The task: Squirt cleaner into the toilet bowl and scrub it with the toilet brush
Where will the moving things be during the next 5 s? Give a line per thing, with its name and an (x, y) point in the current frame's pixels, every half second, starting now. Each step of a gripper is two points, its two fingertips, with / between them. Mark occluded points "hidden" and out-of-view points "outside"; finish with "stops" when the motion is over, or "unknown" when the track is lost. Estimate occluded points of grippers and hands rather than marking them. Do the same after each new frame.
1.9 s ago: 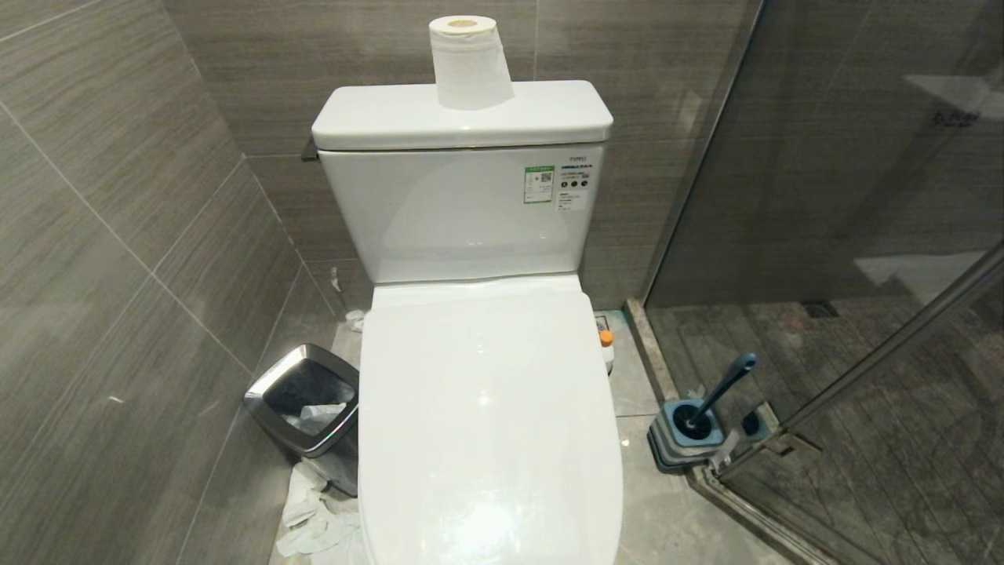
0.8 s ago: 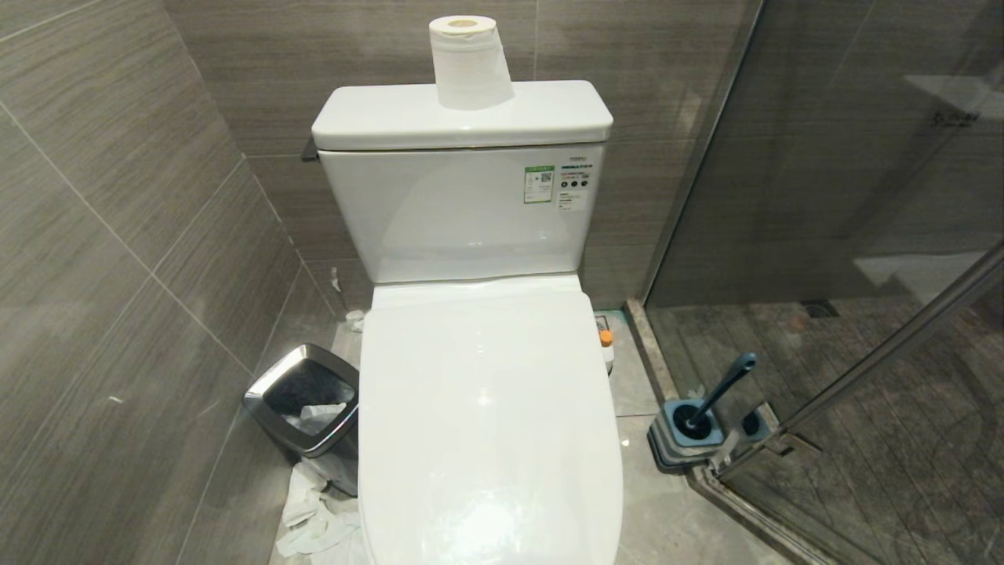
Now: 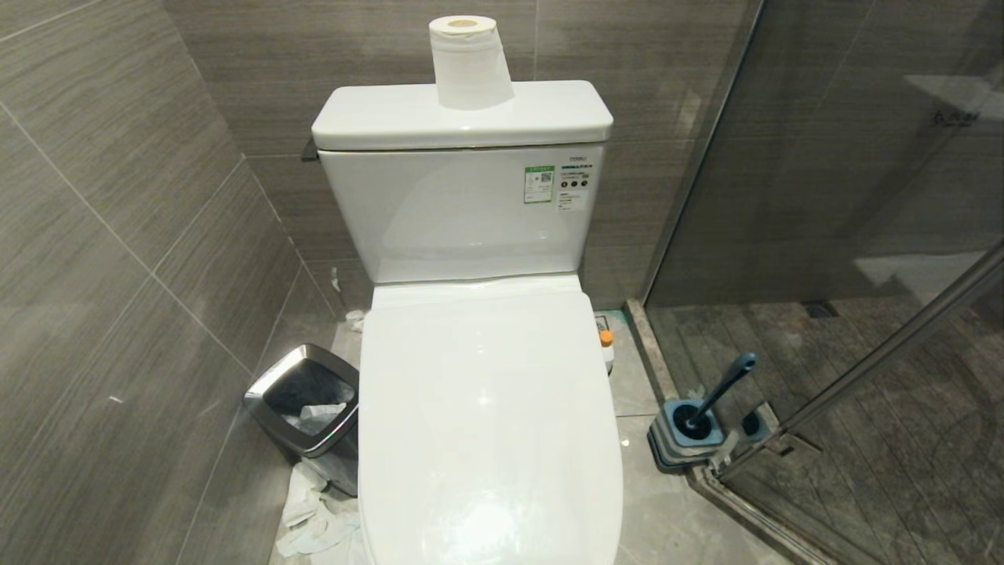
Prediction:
robot's left gripper: outside outside outside (56, 327)/(59, 328) (243, 322)/(245, 322) (298, 338)/(300, 338) (305, 346)/(305, 345) (301, 395)/(302, 395) (308, 430)/(312, 424) (317, 478)/(326, 462) (319, 494)/(330, 475)

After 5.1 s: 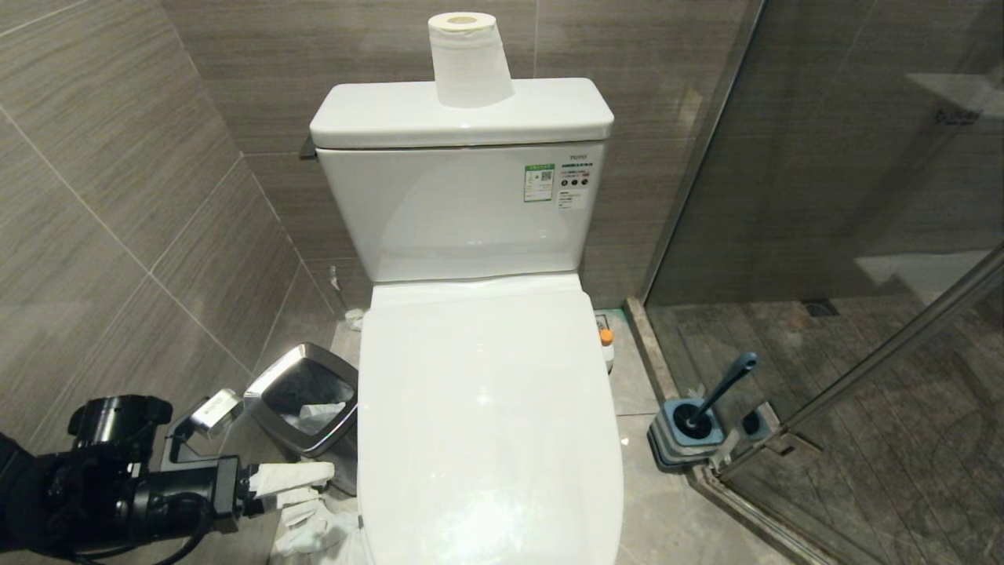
robot's left gripper: (320, 492)/(331, 473) (317, 496)/(330, 484) (331, 510)/(346, 502) (349, 523)/(369, 518) (356, 528)/(376, 523) (365, 526)/(387, 523) (368, 529)/(392, 528) (387, 526)/(410, 527) (396, 515)/(410, 513) (397, 490)/(408, 494) (382, 490)/(392, 494)

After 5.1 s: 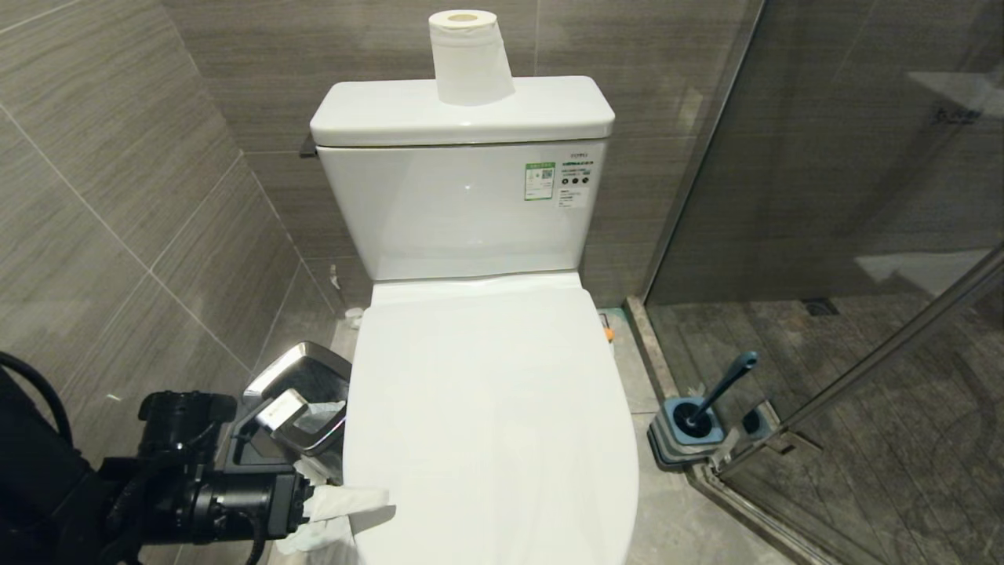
white toilet lid and seat: (489, 444) (489, 442) (489, 436) (487, 417) (486, 385) (483, 351) (480, 320) (477, 286) (475, 266) (473, 247) (469, 215)
robot's left gripper: (379, 491)/(389, 495) (375, 480)/(384, 484) (374, 445)/(380, 429) (364, 416)/(365, 385) (373, 401)/(369, 371) (376, 364)/(368, 325) (370, 352)/(353, 290) (377, 315)/(355, 225) (375, 276)/(341, 166) (376, 253)/(336, 143) (378, 212)/(344, 108)

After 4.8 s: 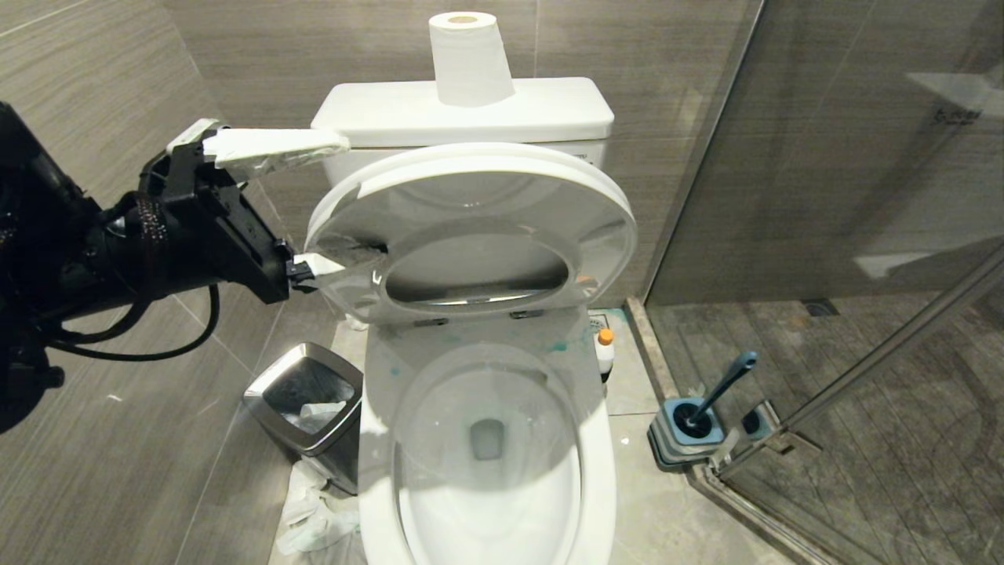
white toilet lid and seat: (471, 234) (468, 187) (466, 166) (466, 153) stops
robot's left gripper: (380, 239)/(342, 135) (376, 186)/(347, 85) (371, 169)/(362, 90) (366, 181)/(376, 123) (360, 194)/(382, 147) (358, 202)/(384, 160) (350, 193)/(373, 144) (336, 207)/(353, 133) (296, 145)/(310, 128) (184, 44)/(185, 43) outside

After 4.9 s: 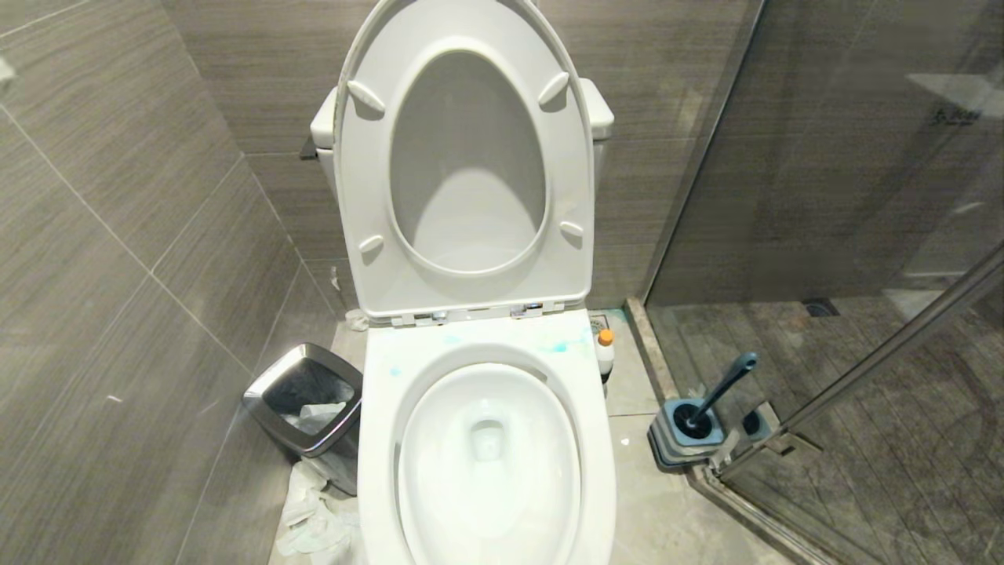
robot's left gripper: (3, 76)/(3, 74) outside outside outside outside outside stops

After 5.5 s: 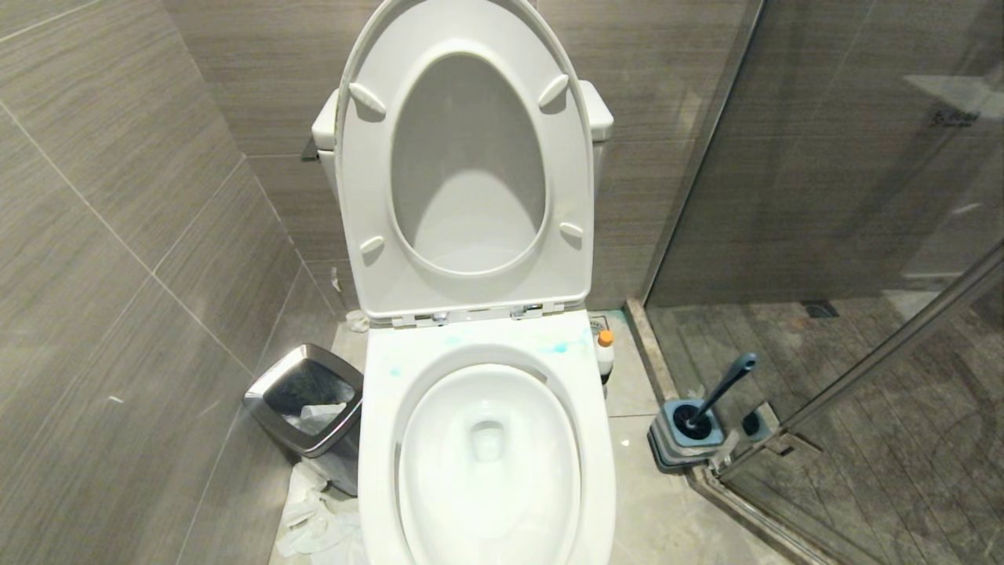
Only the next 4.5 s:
white toilet lid and seat: (466, 151) (460, 127) (450, 100) (440, 77) (431, 59) stops
robot's right gripper: outside outside outside outside outside outside outside (915, 519)/(917, 518) (796, 377)/(798, 377) (763, 368)/(765, 368)

